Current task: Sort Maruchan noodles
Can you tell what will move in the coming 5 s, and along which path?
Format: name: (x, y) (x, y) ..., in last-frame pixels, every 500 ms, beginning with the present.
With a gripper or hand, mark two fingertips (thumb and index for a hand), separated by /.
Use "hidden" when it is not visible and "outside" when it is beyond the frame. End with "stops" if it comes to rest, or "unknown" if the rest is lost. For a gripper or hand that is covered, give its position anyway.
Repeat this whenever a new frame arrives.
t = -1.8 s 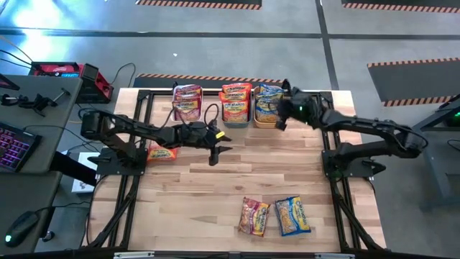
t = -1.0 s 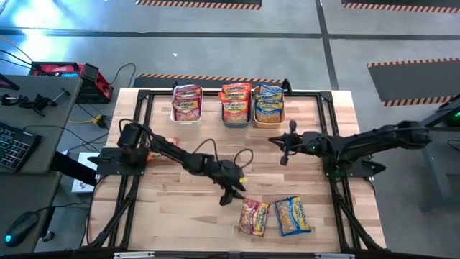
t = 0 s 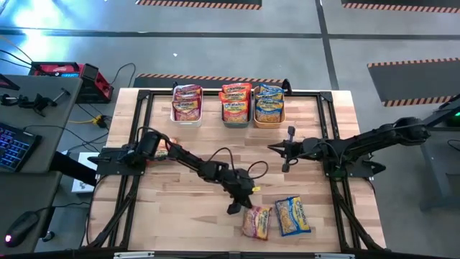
maroon ramen packet: (257, 222) (251, 210) (241, 198) (233, 190) (232, 189) (233, 188) (235, 186) (235, 181) (235, 177) stops
robot's left gripper: (251, 208)/(251, 208) (242, 197)/(242, 197) (233, 185)/(233, 185) (225, 178)/(225, 178) (227, 170)/(228, 174) (235, 171)/(235, 180) (241, 178)/(240, 183) (237, 177)/(237, 177) (237, 168)/(237, 168) stops
robot's right gripper: (267, 147)/(267, 147) (267, 152)/(267, 152) (267, 160)/(267, 160) (257, 171)/(257, 164) (242, 184)/(243, 175) (241, 184)/(243, 174) (241, 184)/(243, 174) (242, 184)/(242, 174) (245, 181)/(248, 171) (240, 185)/(242, 173) (231, 182)/(234, 171)

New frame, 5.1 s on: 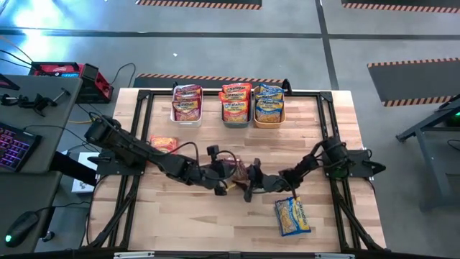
robot's left gripper: (235, 166)/(235, 166) (230, 168)/(230, 168) (227, 172)/(227, 180) (226, 165)/(227, 177) (228, 172)/(229, 184) (229, 175)/(229, 177) (226, 174)/(226, 176) (227, 180)/(228, 181) (233, 178)/(233, 179) (228, 174)/(228, 176) (228, 171)/(228, 173)
robot's right gripper: (231, 181)/(234, 171) (232, 184)/(233, 181) (238, 179)/(238, 175) (238, 178)/(238, 174) (236, 179)/(236, 175) (235, 181)/(235, 174) (250, 179)/(251, 167) (253, 184)/(253, 172) (251, 184)/(251, 172) (244, 183)/(243, 171) (238, 179)/(238, 170)

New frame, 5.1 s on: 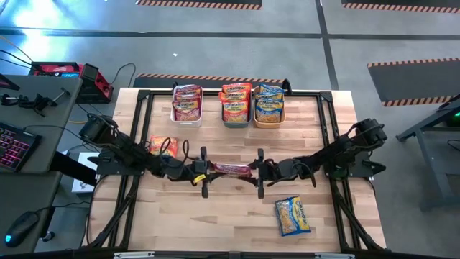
maroon ramen packet: (231, 170) (233, 172) (231, 172) (230, 171) (230, 171) (230, 170) (214, 158) (194, 123) (187, 107) stops
robot's left gripper: (228, 171)/(228, 172) (224, 170)/(225, 178) (218, 168)/(218, 180) (225, 161)/(226, 175) (227, 162)/(226, 176) (225, 168)/(225, 172) (212, 159)/(212, 162) (190, 117)/(190, 119) (187, 102)/(187, 105) (185, 109)/(184, 112) (186, 111)/(185, 113)
robot's right gripper: (238, 177)/(238, 170) (238, 177)/(238, 171) (237, 174)/(238, 168) (233, 175)/(232, 170) (231, 175)/(231, 170) (231, 174)/(231, 168) (232, 171)/(233, 161) (237, 167)/(237, 161) (237, 168)/(237, 165) stops

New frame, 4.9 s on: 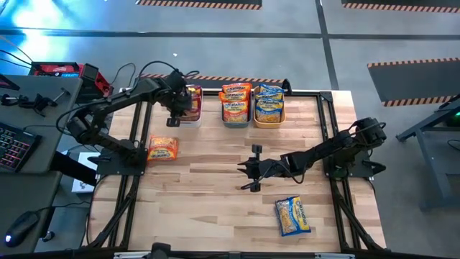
robot's left gripper: (186, 111)/(186, 114) (186, 115)/(186, 117) (186, 114)/(185, 116) (186, 113)/(186, 116) (185, 112)/(186, 117) (183, 109)/(184, 115) (185, 107)/(186, 109) (184, 106)/(184, 106) (178, 104)/(178, 104) (186, 105)/(186, 105) (181, 142)/(183, 146)
robot's right gripper: (237, 168)/(237, 166) (237, 168)/(237, 166) (237, 169)/(237, 166) (237, 169)/(237, 166) (237, 169)/(237, 166) (237, 168)/(237, 165) (237, 168)/(238, 165) (237, 163)/(237, 160) (237, 159)/(237, 156) (239, 155)/(239, 153) (243, 142)/(243, 142)

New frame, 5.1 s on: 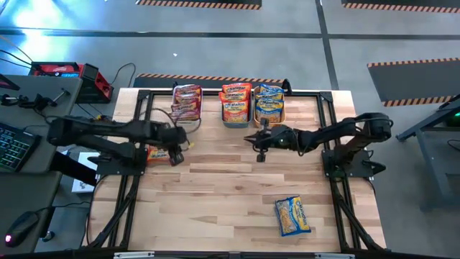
hand on the right: outside outside outside outside outside outside outside (283, 258)/(280, 247) (292, 258)/(291, 249) (295, 258)/(294, 251) (294, 258)/(293, 253)
robot's left gripper: (179, 144)/(181, 149) (171, 152)/(174, 160) (213, 111)/(217, 115) (219, 104)/(226, 109) (224, 102)/(229, 106) (228, 105)/(229, 105) (232, 103)/(233, 103) stops
robot's right gripper: (243, 138)/(243, 138) (246, 125)/(246, 125) (248, 111)/(248, 111) (247, 103)/(247, 103) (248, 104)/(248, 104) (248, 104)/(248, 104) (249, 102)/(249, 101) (247, 108)/(248, 99) (246, 107)/(246, 97) (244, 113)/(244, 104) (243, 115)/(243, 109)

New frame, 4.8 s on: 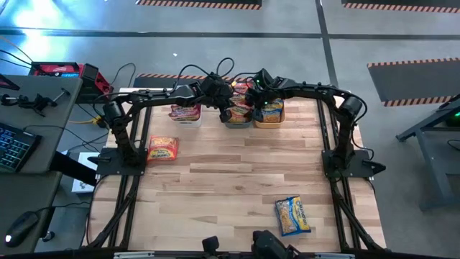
hand on the right: (294, 258)/(293, 253) (295, 258)/(293, 253) (275, 256)/(270, 246) (265, 253)/(263, 244) (264, 251)/(262, 242) (260, 247)/(264, 238) (258, 245)/(264, 236) (271, 251)/(270, 238) (287, 258)/(289, 251) outside outside
robot's left gripper: (234, 104)/(234, 104) (234, 103)/(234, 103) (229, 101)/(229, 101) (223, 106)/(224, 107) (218, 104)/(220, 108) (218, 105)/(219, 106) (218, 105)/(219, 107) (218, 105)/(219, 107) (197, 137)/(198, 138) (174, 150)/(179, 158) (168, 152)/(172, 161)
robot's right gripper: (244, 116)/(243, 109) (243, 113)/(243, 111) (241, 104)/(241, 102) (239, 106)/(239, 104) (238, 106)/(238, 104) (240, 106)/(239, 100) (239, 105)/(239, 95) (242, 99)/(242, 90) (253, 91)/(253, 90) (259, 95)/(259, 95) (259, 96)/(259, 95)

